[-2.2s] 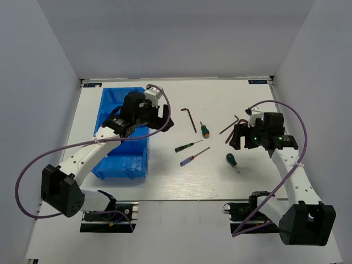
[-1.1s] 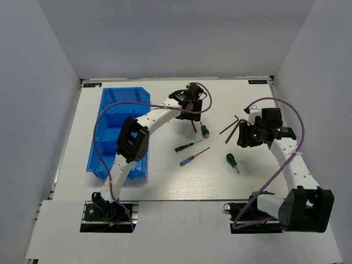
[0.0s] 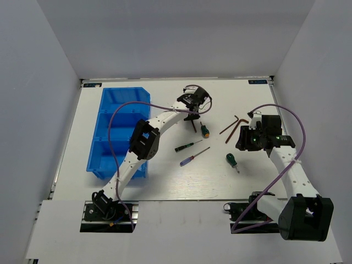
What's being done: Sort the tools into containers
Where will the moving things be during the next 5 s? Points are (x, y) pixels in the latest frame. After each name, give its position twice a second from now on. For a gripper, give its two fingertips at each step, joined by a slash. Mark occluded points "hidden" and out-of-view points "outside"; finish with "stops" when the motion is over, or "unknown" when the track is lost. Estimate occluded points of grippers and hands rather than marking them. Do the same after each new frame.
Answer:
dark brown hex key: (190, 119) (184, 121) (181, 122) (180, 123) (179, 125) (177, 122) (163, 109) (136, 94) (130, 98) (126, 103) (124, 107)
robot's left gripper: (188, 119)/(192, 119) (178, 124)/(181, 124) (180, 126)/(181, 126) (181, 126)/(181, 126) (180, 129)/(180, 129) (178, 124)/(179, 124) (169, 111)/(169, 111) (135, 93)/(135, 93) (132, 97)/(132, 97) (126, 102)/(132, 92) (135, 111)/(148, 108)
robot's right gripper: (236, 146)/(244, 146) (236, 146)/(244, 146) (236, 145)/(244, 145) (238, 145)/(245, 145) (238, 145)/(245, 146) (238, 145)/(245, 146) (238, 145)/(245, 146) (238, 146)/(245, 147) (238, 146)/(246, 146) (237, 144)/(247, 145) (233, 129)/(240, 130)

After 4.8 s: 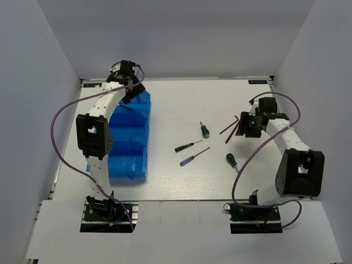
thick reddish-brown hex key: (236, 129) (236, 129) (234, 130) (225, 119) (168, 97) (142, 83) (130, 99) (131, 107) stops
thin brown hex key: (230, 125) (230, 125) (221, 121) (216, 119) (216, 119) hidden (216, 119) hidden (216, 119) stops
robot's left gripper: (131, 100)/(141, 93) (134, 117)/(147, 116) (137, 121)/(151, 122) (137, 123)/(151, 124) (125, 116)/(141, 116) (118, 117)/(134, 116) (117, 122)/(134, 121) (120, 118)/(136, 118) (129, 127)/(144, 127) (133, 128)/(149, 128) (133, 128)/(149, 128)
robot's right gripper: (236, 134)/(245, 136) (231, 130)/(239, 132) (234, 131)/(234, 131) (226, 120)/(226, 120) (169, 100)/(169, 100) (144, 86)/(144, 86) (132, 101)/(133, 99) (142, 91)/(142, 91) (202, 98)/(209, 93) (213, 125)/(219, 120) (215, 123)/(219, 120)

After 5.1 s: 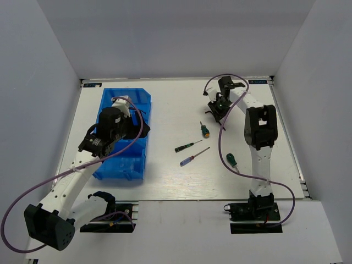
thin brown hex key: (216, 119) (216, 119) (214, 120) (195, 115) (153, 91) (134, 104) (129, 107) hidden (127, 107) stops
robot's left gripper: (133, 128)/(149, 128) (134, 128)/(150, 127) (134, 127)/(150, 127) (135, 124)/(151, 124) (133, 116)/(149, 116) (131, 117)/(147, 117) (131, 117)/(147, 117) (150, 122)/(150, 122) (172, 148)/(181, 153) (175, 145)/(184, 151) (181, 146)/(182, 147)
robot's right gripper: (217, 122)/(218, 120) (218, 123)/(220, 122) (218, 123)/(218, 123) (199, 119)/(199, 119) (153, 93)/(153, 93) (137, 100)/(137, 100) (139, 111)/(141, 107) (159, 95)/(159, 95) (209, 128)/(220, 123) (209, 132)/(220, 128) (217, 131)/(227, 129)

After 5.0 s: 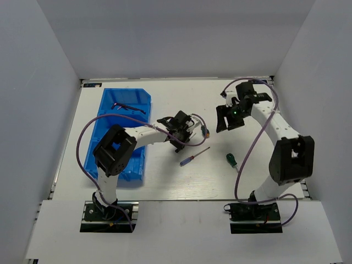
slim black-green precision screwdriver: (185, 143) hidden hidden hidden hidden (121, 131) (127, 131) (130, 131) (130, 131) hidden hidden
blue-handled screwdriver: (194, 157) (194, 157) (194, 157) (194, 157) (194, 157) (191, 154) (166, 127) (133, 130) (129, 135) hidden hidden
robot's left gripper: (181, 146)/(182, 147) (160, 122)/(161, 122) (131, 121)/(133, 121) (127, 122)/(128, 123) (113, 124)/(122, 128) (103, 111)/(122, 115) (100, 113)/(119, 113) (96, 119)/(117, 117) (120, 125)/(121, 125) (134, 129)/(144, 130) (135, 129)/(146, 130)
robot's right gripper: (217, 131)/(227, 129) (208, 161)/(208, 152) (201, 158)/(200, 149) (199, 162)/(196, 150) (196, 162)/(193, 150) (187, 157)/(187, 157) (159, 125)/(158, 124) (128, 129)/(128, 127) (150, 114)/(150, 114) (196, 124)/(204, 116) (203, 135)/(210, 129)

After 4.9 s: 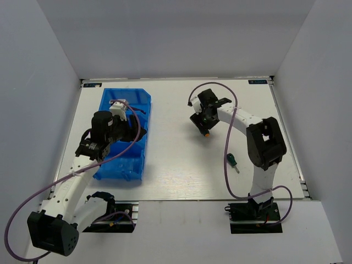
stubby green screwdriver with orange cap: (205, 130) (205, 130) (168, 126) (138, 142) (127, 157) (121, 158) stops
stubby dark green screwdriver: (233, 162) (233, 162) (233, 162) hidden hidden (233, 162) (233, 162) (233, 162) (212, 151) hidden (131, 148)
robot's left gripper: (135, 130)/(146, 131) (135, 127)/(145, 128) (132, 115)/(143, 118) (128, 114)/(140, 118) (125, 115)/(137, 120) (147, 117)/(147, 117) (167, 141)/(175, 143) (170, 136)/(179, 139) (159, 123)/(168, 126) (149, 117)/(158, 121) (138, 120)/(149, 123)
robot's right gripper: (202, 133)/(210, 126) (203, 136)/(208, 132) (171, 135)/(172, 131) (135, 147)/(134, 141) (133, 159)/(133, 149) (179, 126)/(179, 126) (225, 159)/(236, 150) (228, 164)/(236, 157) (214, 157)/(218, 153) (155, 135)/(155, 132) (122, 140)/(122, 135)

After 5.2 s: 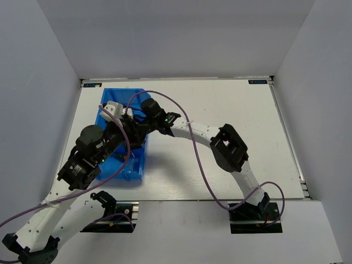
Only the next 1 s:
stubby dark green screwdriver: (131, 148) (112, 159) (112, 159)
robot's right gripper: (124, 150)/(124, 145) (130, 148)/(130, 145) (201, 121)/(201, 121)

